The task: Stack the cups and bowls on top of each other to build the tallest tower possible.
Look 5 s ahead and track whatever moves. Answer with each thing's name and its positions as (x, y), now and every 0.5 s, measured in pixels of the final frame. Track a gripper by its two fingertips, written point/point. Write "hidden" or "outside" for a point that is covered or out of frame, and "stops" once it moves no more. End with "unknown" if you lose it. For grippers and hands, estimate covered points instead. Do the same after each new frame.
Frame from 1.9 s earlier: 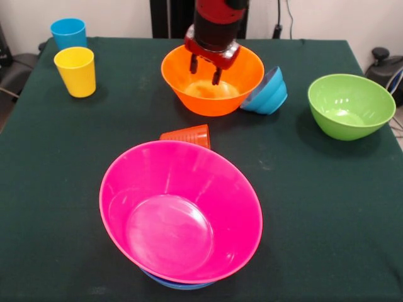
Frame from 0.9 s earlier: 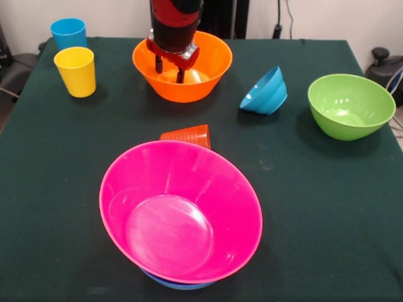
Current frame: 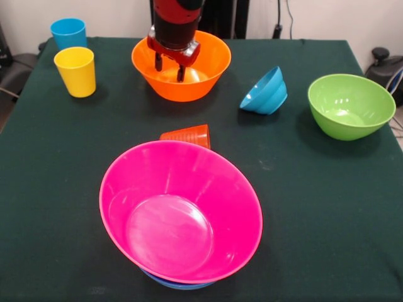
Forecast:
gripper: (178, 80)/(163, 72) (178, 79)/(161, 71) (180, 77)/(163, 69) (172, 71)/(156, 62) (167, 66)/(151, 58) (172, 64)/(155, 56) (175, 65)/(158, 58) (170, 63)/(153, 55) (152, 52)/(136, 45) (137, 43)/(120, 35) (127, 47)/(110, 38)

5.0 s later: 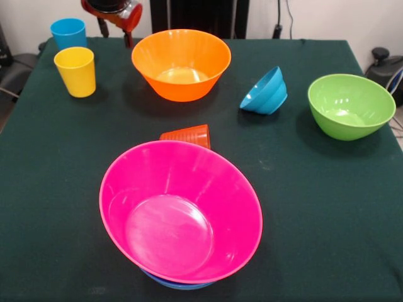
gripper: (127, 47)/(110, 38) (131, 54)/(114, 46) (132, 55)/(115, 48) (135, 56)/(118, 49) (150, 51)/(131, 44) (169, 53)/(150, 48) (172, 68)/(154, 62) (166, 70)/(149, 65) (166, 70)/(148, 65) (165, 74)/(148, 69) (168, 76)/(151, 70)

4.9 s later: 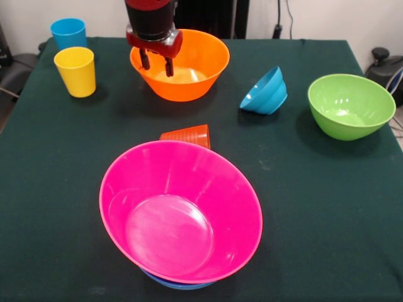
gripper: (168, 75)/(151, 70) (175, 77)/(158, 72) (185, 78)/(167, 73) (185, 71)/(168, 66) (174, 55)/(156, 49) (162, 43)/(144, 36) (140, 59)/(122, 52) (117, 71)/(101, 63) (120, 74)/(104, 66) (127, 76)/(110, 69) (132, 78)/(115, 71)

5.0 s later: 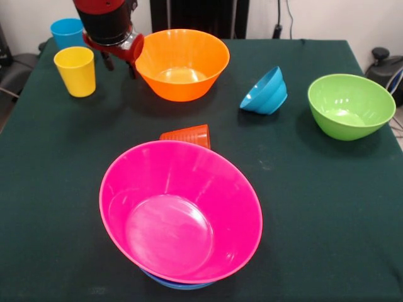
gripper: (132, 78)/(115, 71) (130, 77)/(112, 70) (121, 66)/(102, 58) (120, 50)/(102, 42) (121, 49)/(104, 42) (115, 52)/(99, 45) (108, 41)/(92, 34) (115, 27)/(99, 20) (121, 35)/(104, 29) (108, 47)/(91, 40) (96, 48)/(79, 42)

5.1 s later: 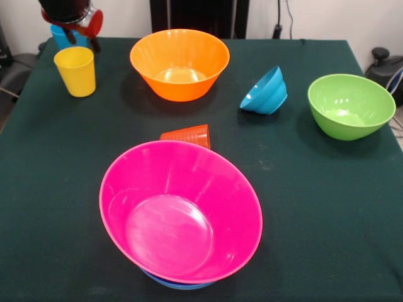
gripper: (95, 51)/(78, 44) (96, 54)/(79, 48) (96, 54)/(79, 48) (99, 55)/(81, 49) (106, 59)/(88, 52) (106, 59)/(88, 53) (105, 62)/(87, 55) (101, 57)/(82, 51) (91, 43)/(71, 36) (90, 41)/(70, 33) (94, 45)/(75, 38)

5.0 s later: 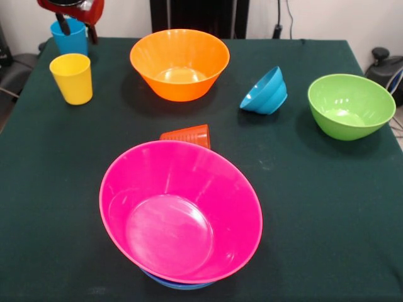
gripper: (95, 45)/(75, 38) (106, 52)/(88, 46) (114, 56)/(96, 51) (113, 55)/(95, 50) (102, 38)/(83, 32) (98, 29)/(78, 22) (111, 45)/(92, 40) (119, 52)/(101, 47) (118, 52)/(101, 47) (128, 43)/(110, 39) (153, 43)/(134, 40)

